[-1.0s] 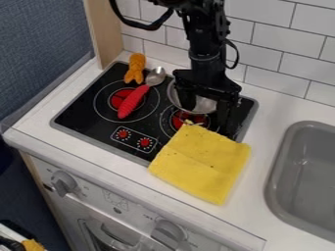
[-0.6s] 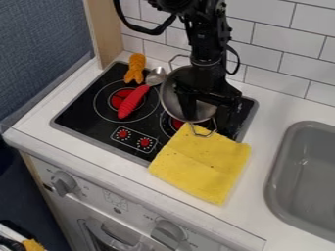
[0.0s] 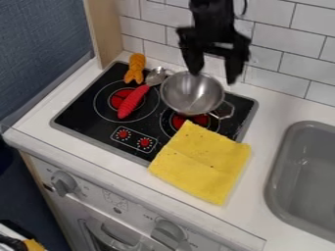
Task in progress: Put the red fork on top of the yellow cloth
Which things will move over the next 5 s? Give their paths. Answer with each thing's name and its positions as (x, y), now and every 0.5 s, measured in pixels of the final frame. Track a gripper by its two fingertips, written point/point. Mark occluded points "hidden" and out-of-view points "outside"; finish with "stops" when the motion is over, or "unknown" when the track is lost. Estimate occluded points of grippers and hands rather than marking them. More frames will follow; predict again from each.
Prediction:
red-handled spoon: (140, 93) (140, 93) (140, 93) (140, 93) (142, 92) (138, 89) (142, 93) (196, 127) (211, 155) (214, 158) (214, 159)
black robot gripper: (195, 74)/(231, 83) (122, 80)/(156, 89) (90, 102)/(123, 112) (110, 106)/(144, 116) (121, 103)/(147, 110) (118, 100)/(137, 107) (120, 109)/(141, 117) (170, 147)/(192, 157) (186, 175)/(206, 184) (185, 176)/(216, 190) (169, 154)/(214, 170)

